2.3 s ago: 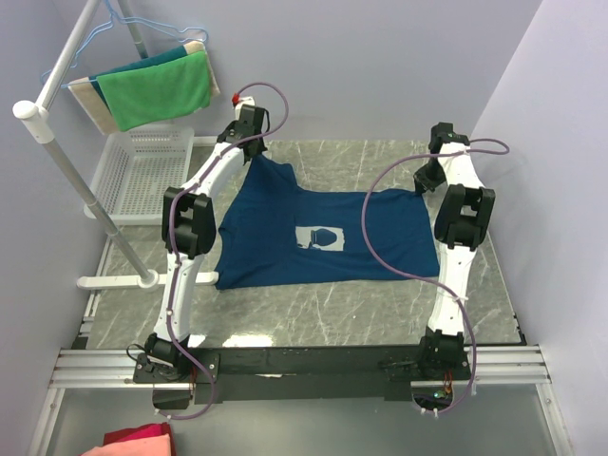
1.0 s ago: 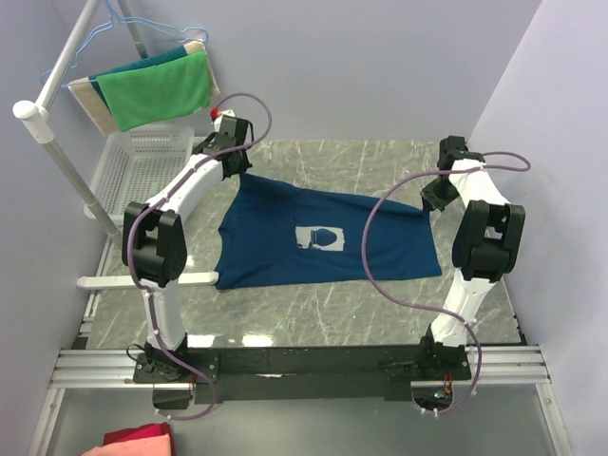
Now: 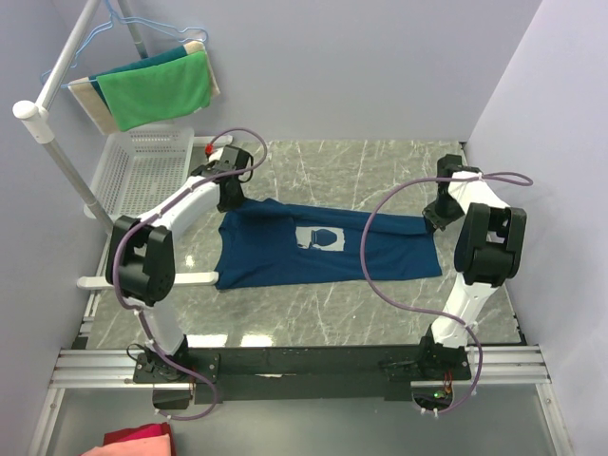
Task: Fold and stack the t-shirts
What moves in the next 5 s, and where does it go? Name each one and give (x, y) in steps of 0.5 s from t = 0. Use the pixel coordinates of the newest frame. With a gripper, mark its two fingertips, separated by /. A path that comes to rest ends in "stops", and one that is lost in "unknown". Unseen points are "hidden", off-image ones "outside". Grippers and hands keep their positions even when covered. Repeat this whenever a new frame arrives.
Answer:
robot's left gripper: (233, 206)/(233, 206) (228, 202)/(228, 202) (225, 218)/(225, 218) (224, 227)/(224, 227) (209, 248)/(234, 238) (225, 214)/(246, 204) (228, 218)/(246, 209) (224, 219)/(242, 210) (222, 218)/(240, 209) stops
robot's right gripper: (430, 233)/(430, 233) (433, 237)/(433, 237) (434, 240)/(434, 240) (435, 238)/(443, 248) (403, 197)/(412, 205) (335, 202)/(344, 204) (284, 214)/(296, 213) (271, 222)/(282, 220) (259, 227)/(270, 225) (265, 230)/(273, 228) (267, 230)/(268, 230)

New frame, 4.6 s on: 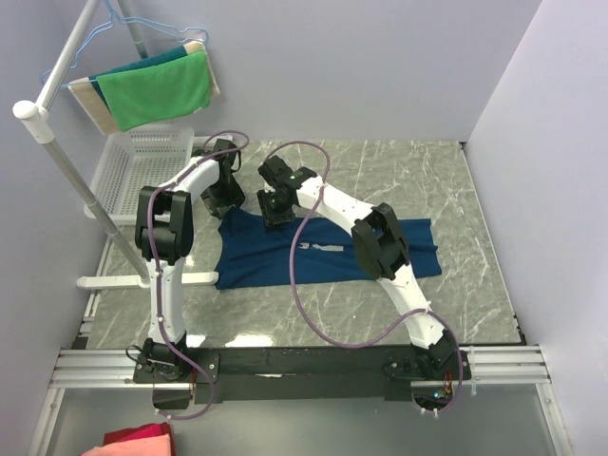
dark blue t-shirt: (325, 250) (325, 250) (325, 250) (325, 250) (325, 250) (325, 250) (325, 247) (322, 240) (317, 237) stops
robot's left gripper: (221, 216)/(238, 207) (221, 216)/(237, 207) (221, 215)/(237, 206) (220, 213)/(236, 205) (218, 209)/(235, 199) (234, 218)/(252, 209) (241, 226)/(260, 219) (244, 206)/(261, 198) (238, 208)/(254, 199) (230, 212)/(249, 202) (221, 210)/(239, 200)
robot's right gripper: (264, 231)/(274, 229) (268, 231)/(268, 231) (267, 251)/(270, 250) (281, 265)/(292, 262) (261, 240)/(272, 238) (275, 249)/(285, 249) (279, 239)/(289, 240) (276, 224)/(286, 226) (275, 222)/(285, 223) (269, 223)/(279, 223) (251, 248)/(263, 244)

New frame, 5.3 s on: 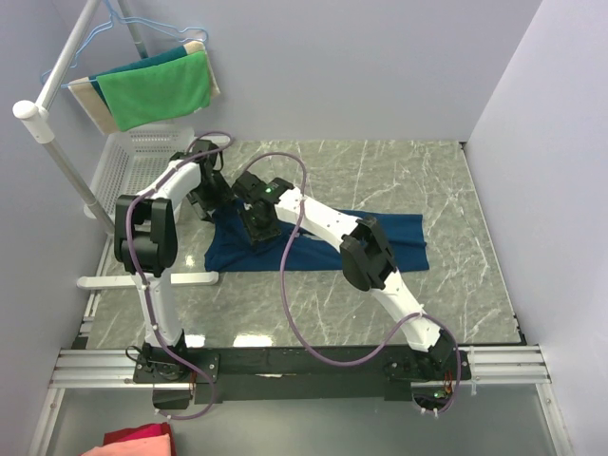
dark blue t-shirt: (314, 238) (314, 238) (314, 239) (314, 239) (313, 239) (314, 239) (314, 239) (314, 239) (316, 234) (324, 217) (322, 215)
robot's left gripper: (216, 220)/(233, 209) (214, 220)/(231, 208) (214, 219)/(231, 208) (216, 214)/(233, 203) (215, 211)/(231, 199) (217, 206)/(233, 194) (226, 204)/(243, 193) (236, 213)/(254, 205) (237, 205)/(255, 197) (245, 189)/(263, 179) (235, 180)/(253, 169)
robot's right gripper: (254, 248)/(266, 243) (269, 244)/(269, 244) (268, 248)/(268, 248) (270, 262)/(273, 260) (271, 257)/(273, 256) (332, 219)/(336, 220) (359, 214)/(368, 217) (379, 222)/(388, 227) (381, 214)/(389, 219) (402, 195)/(409, 202) (399, 183)/(407, 189)

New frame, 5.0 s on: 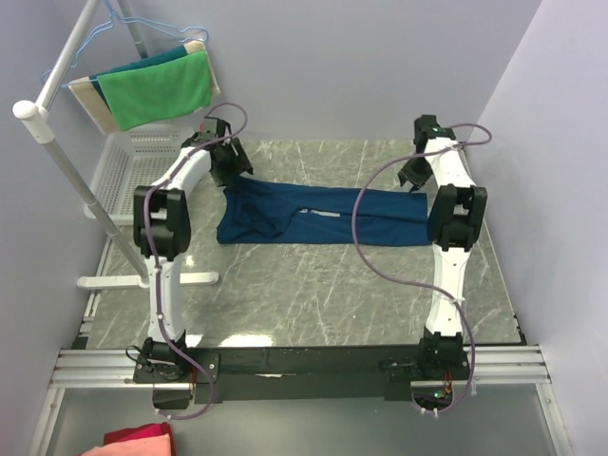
robot's left gripper: (235, 181)/(254, 171) (252, 176)/(261, 172) (254, 196)/(259, 194) (248, 216)/(254, 214) (243, 226)/(250, 224) (248, 209)/(254, 207) (255, 204)/(262, 201) (255, 207)/(262, 204) (247, 203)/(257, 198) (239, 200)/(250, 194) (240, 199)/(251, 192)
robot's right gripper: (401, 185)/(409, 191) (358, 177)/(367, 181) (327, 183)/(337, 186) (318, 190)/(328, 193) (320, 194)/(329, 197) (332, 195)/(341, 198) (338, 197)/(347, 200) (306, 210)/(317, 210) (273, 220)/(285, 218) (269, 238)/(281, 234) (278, 233)/(280, 232)

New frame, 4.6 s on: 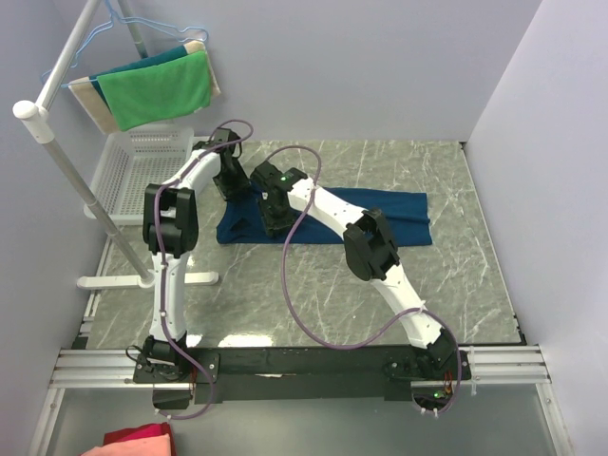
robot's left gripper: (239, 200)/(250, 194) (240, 199)/(251, 192) (241, 193)/(252, 186) (241, 190)/(252, 183) (239, 189)/(251, 181) (253, 181)/(265, 174) (261, 184)/(272, 177) (258, 176)/(270, 168) (244, 170)/(255, 161) (253, 168)/(265, 161) (255, 186)/(259, 184)
robot's right gripper: (270, 237)/(281, 234) (279, 233)/(279, 233) (282, 238)/(282, 238) (270, 239)/(277, 237) (306, 198)/(313, 198) (330, 206)/(337, 207) (340, 201)/(347, 204) (347, 197)/(353, 200) (354, 192)/(359, 196) (341, 191)/(348, 194) (294, 202)/(302, 202)

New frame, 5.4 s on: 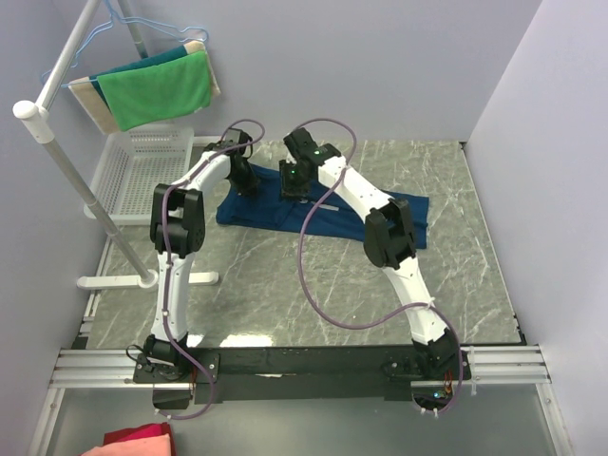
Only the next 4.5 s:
robot's left gripper: (257, 195)/(257, 194) (256, 195)/(258, 194) (250, 192)/(252, 191) (249, 189)/(251, 187) (235, 183)/(239, 180) (254, 187)/(265, 181) (255, 205)/(266, 199) (254, 203)/(264, 197) (254, 191)/(264, 184) (255, 185)/(265, 178)
robot's right gripper: (278, 201)/(285, 201) (269, 216)/(276, 216) (280, 224)/(284, 224) (281, 227)/(284, 227) (290, 216)/(298, 215) (356, 179)/(375, 182) (373, 203)/(391, 207) (374, 215)/(390, 218) (370, 227)/(386, 231) (353, 233)/(369, 236)

